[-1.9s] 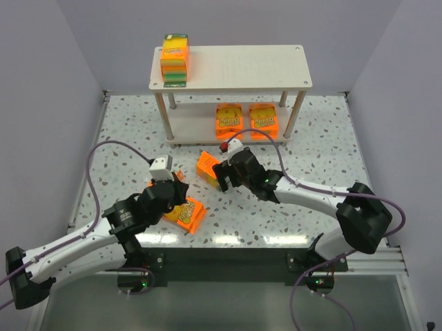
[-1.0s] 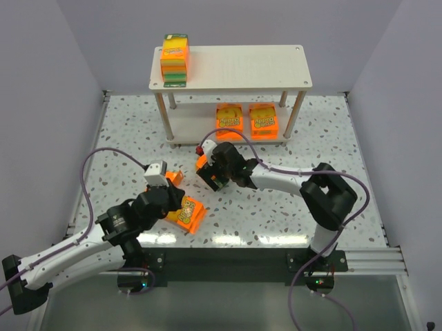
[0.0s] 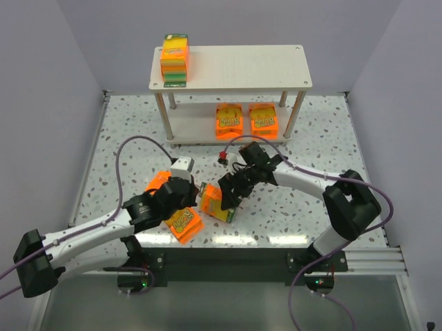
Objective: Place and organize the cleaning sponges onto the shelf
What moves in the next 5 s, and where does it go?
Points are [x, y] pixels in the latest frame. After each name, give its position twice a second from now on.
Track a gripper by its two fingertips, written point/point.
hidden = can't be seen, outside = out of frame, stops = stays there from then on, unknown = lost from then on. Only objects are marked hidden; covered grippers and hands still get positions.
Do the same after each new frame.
multicolor sponge pack with green ends: [218, 203] [220, 193] [221, 190] [221, 191] [221, 196] [238, 204] [250, 210] [250, 210] [250, 210] [246, 202] [243, 197]
robot's left gripper: [197, 189]/[197, 189] [212, 176]/[212, 176] [216, 157]/[216, 157] [224, 166]/[224, 166] [220, 179]/[220, 179] [225, 198]/[225, 198] [225, 200]/[225, 200] [222, 193]/[222, 193] [228, 189]/[228, 189] [228, 192]/[228, 192] [221, 196]/[221, 196]
robot's right gripper: [222, 208]/[232, 196] [234, 180]/[254, 172] [245, 195]/[245, 195] [229, 217]/[229, 217] [240, 207]/[240, 207] [246, 193]/[246, 193] [246, 175]/[261, 176] [258, 196]/[276, 203] [250, 212]/[265, 222] [247, 200]/[260, 208] [252, 192]/[255, 193]

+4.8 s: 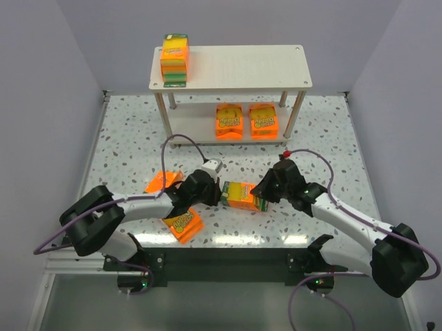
multicolor sponge pack with green ends: [244, 197] [242, 197] [240, 173] [254, 114] [272, 69] [287, 54] [284, 53] [283, 58] stops
robot's left gripper: [223, 195]/[223, 195] [219, 196]/[219, 196] [199, 178]/[199, 178] [189, 180]/[189, 180] [189, 180]/[189, 180] [189, 180]/[189, 180] [188, 181]/[188, 181] [186, 181]/[186, 181] [181, 180]/[181, 180] [173, 195]/[183, 193] [161, 200]/[170, 195]
robot's right gripper: [252, 192]/[255, 193] [250, 192]/[254, 194] [251, 169]/[253, 170] [262, 116]/[263, 117] [294, 76]/[294, 79] [299, 57]/[299, 60] [293, 59]/[293, 62] [294, 46]/[294, 68] [284, 71]/[293, 87] [218, 201]/[234, 194] [184, 211]/[199, 198]

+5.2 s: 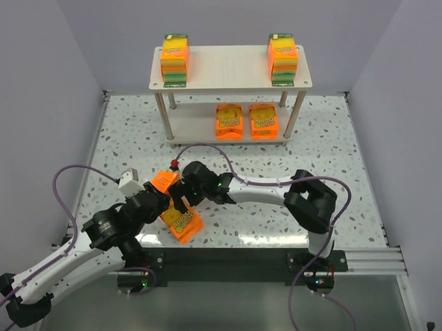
orange Scrub Daddy box: [180, 219] [191, 211] [199, 202] [205, 193] [210, 184] [215, 187] [220, 188] [225, 185] [211, 169] [197, 149] [196, 138]
robot's left gripper: [159, 201]/[168, 196] [159, 202]/[167, 197] [191, 201]/[200, 200] [207, 197]/[216, 195] [201, 193]/[210, 191] [194, 193]/[205, 189] [200, 183]/[208, 181] [214, 183]/[214, 183] [195, 169]/[195, 169] [178, 155]/[178, 155] [181, 142]/[181, 142]
robot's right gripper: [176, 207]/[191, 194] [188, 200]/[188, 199] [235, 180]/[235, 180] [233, 182]/[233, 183] [226, 183]/[229, 185] [227, 189]/[243, 196] [235, 196]/[252, 200] [240, 200]/[257, 204] [245, 198]/[263, 202] [247, 198]/[264, 202] [250, 200]/[268, 203]

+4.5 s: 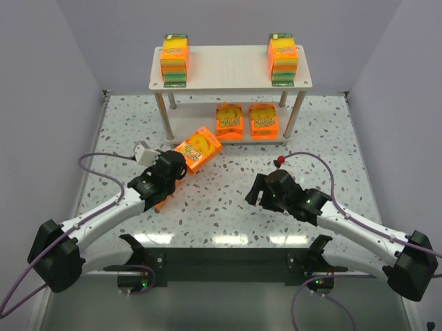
orange Scrub Daddy box: [197, 150] [196, 139] [195, 127] [194, 119] [197, 122] stops
multicolor sponge pack with green ends: [163, 189] [163, 189] [163, 189] [163, 189] [163, 189] [163, 189] [163, 189] [168, 190] [200, 194] [231, 199] [242, 200]
robot's left gripper: [179, 156]/[179, 156] [181, 143]/[181, 143] [178, 139]/[178, 139] [185, 124]/[185, 124] [185, 129]/[185, 128] [190, 132]/[192, 120] [166, 141]/[176, 132] [148, 185]/[150, 184] [202, 187]/[202, 187] [233, 197]/[233, 197] [200, 196]/[200, 196]
robot's right gripper: [246, 198]/[264, 202] [250, 200]/[267, 203] [253, 204]/[271, 205] [252, 205]/[270, 206] [249, 207]/[267, 207] [248, 207]/[267, 207] [240, 209]/[259, 208] [237, 210]/[256, 209] [240, 211]/[258, 210] [247, 206]/[267, 206] [231, 202]/[253, 197]

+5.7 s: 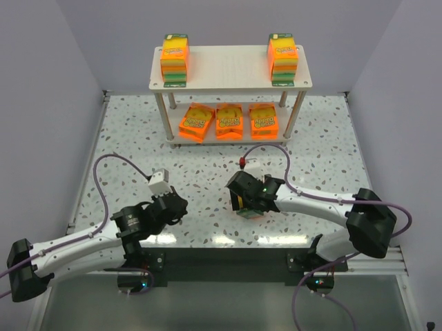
multicolor sponge pack with green ends: [247, 199] [252, 201] [254, 203] [237, 203] [226, 204] [226, 204] [225, 204] [226, 204] [231, 201] [235, 199] [235, 199]
robot's left gripper: [185, 201]/[185, 201] [196, 205]/[196, 205] [204, 204]/[204, 204] [204, 202]/[204, 202] [206, 204]/[206, 204] [208, 219]/[208, 219] [215, 227]/[215, 227] [205, 210]/[205, 210] [210, 193]/[210, 193] [216, 179]/[216, 179] [204, 179]/[204, 179]
robot's right gripper: [238, 202]/[262, 198] [251, 201]/[275, 203] [243, 205]/[261, 213] [229, 201]/[243, 212] [228, 195]/[244, 202] [246, 184]/[246, 184] [238, 185]/[238, 185] [240, 195]/[240, 195] [243, 211]/[249, 210] [247, 204]/[266, 208] [237, 202]/[250, 210]

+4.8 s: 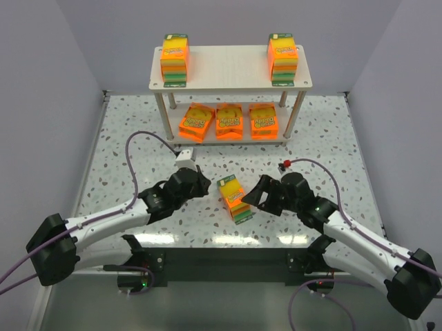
multicolor sponge pack with green ends: [235, 199] [235, 199] [232, 190] [231, 186] [230, 186] [229, 185] [225, 172] [222, 155] [219, 118] [226, 61] [229, 51]
robot's left gripper: [209, 181]/[209, 181] [203, 180]/[203, 180] [200, 182]/[200, 182] [194, 186]/[194, 186] [192, 188]/[192, 188] [191, 189]/[191, 189] [189, 192]/[189, 192] [182, 191]/[182, 191] [175, 190]/[175, 190] [172, 187]/[172, 187] [167, 188]/[167, 188]
robot's right gripper: [242, 200]/[257, 206] [234, 203]/[246, 212] [231, 185]/[245, 194] [236, 182]/[251, 190] [233, 188]/[244, 195] [231, 186]/[239, 193] [233, 186]/[234, 187] [234, 181]/[234, 181] [233, 124]/[233, 124] [231, 68]/[231, 68] [229, 56]/[229, 56]

